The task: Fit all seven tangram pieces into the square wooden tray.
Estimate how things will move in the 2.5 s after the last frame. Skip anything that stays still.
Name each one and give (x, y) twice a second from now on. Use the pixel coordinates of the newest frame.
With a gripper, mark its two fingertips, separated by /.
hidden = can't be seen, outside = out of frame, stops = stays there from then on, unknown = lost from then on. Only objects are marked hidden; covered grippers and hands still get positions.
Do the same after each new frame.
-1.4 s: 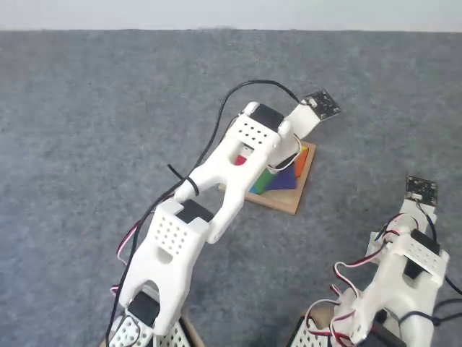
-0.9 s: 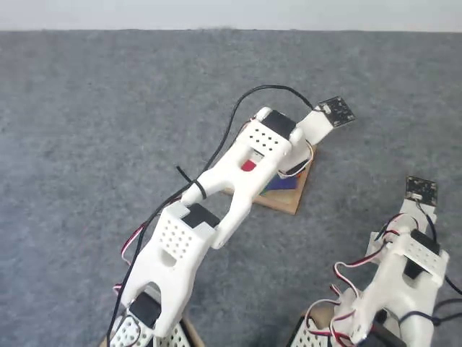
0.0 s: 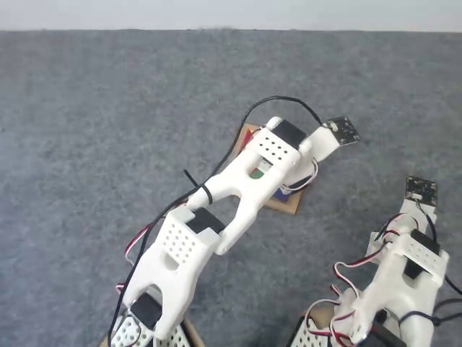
left gripper: (292, 184)/(287, 180) (279, 163)/(275, 159) (254, 134)/(248, 131) (217, 152)/(210, 150) (176, 183)/(170, 182) (136, 214)/(129, 213)
right gripper: (403, 223)/(397, 220) (403, 223)/(397, 220) (403, 223)/(397, 220) (391, 223)/(385, 221) (376, 224)/(370, 223) (361, 224)/(355, 224)

